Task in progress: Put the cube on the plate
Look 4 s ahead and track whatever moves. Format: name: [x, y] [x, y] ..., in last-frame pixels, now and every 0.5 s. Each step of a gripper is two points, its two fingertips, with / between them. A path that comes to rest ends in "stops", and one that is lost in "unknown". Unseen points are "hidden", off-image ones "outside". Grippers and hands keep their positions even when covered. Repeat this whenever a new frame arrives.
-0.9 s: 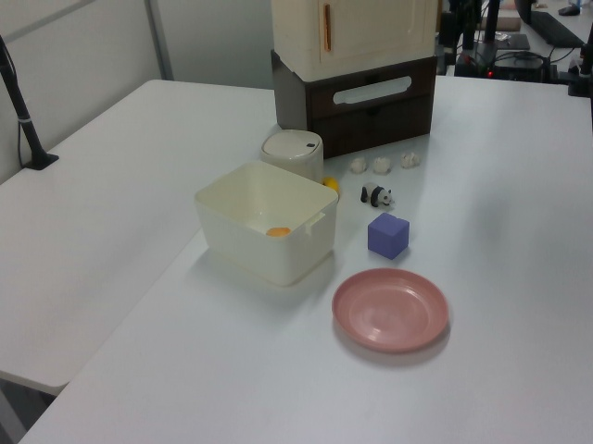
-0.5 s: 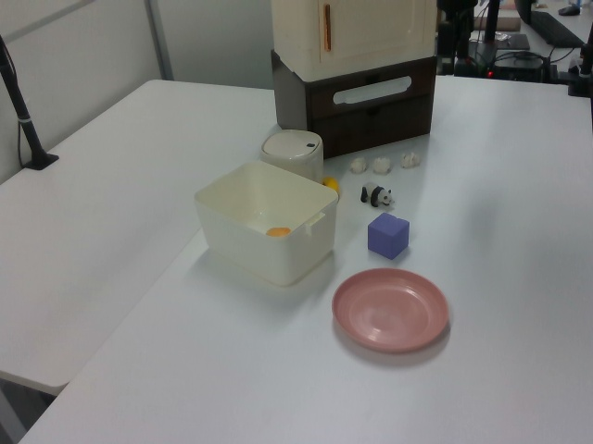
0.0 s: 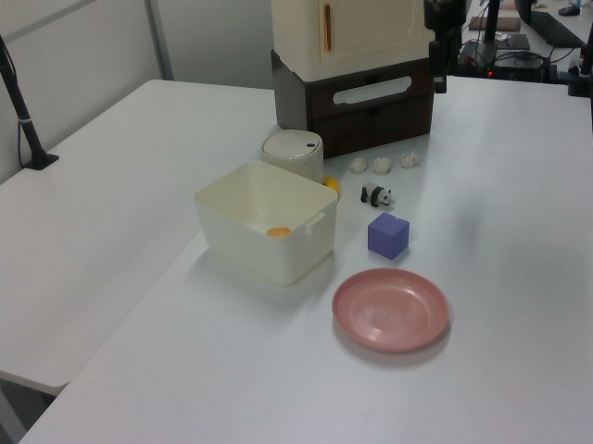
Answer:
purple cube: [388, 236] [388, 236] [388, 236] [388, 236] [388, 237] [389, 233] [396, 237] [411, 282] [414, 293]
black robot gripper: [440, 92]/[452, 74] [417, 130]/[431, 114] [384, 197]/[400, 172] [374, 226]/[394, 199] [382, 255]/[399, 227] [390, 253]/[395, 228] [400, 258]/[400, 231] [404, 285]/[413, 249] [408, 241]/[420, 207]

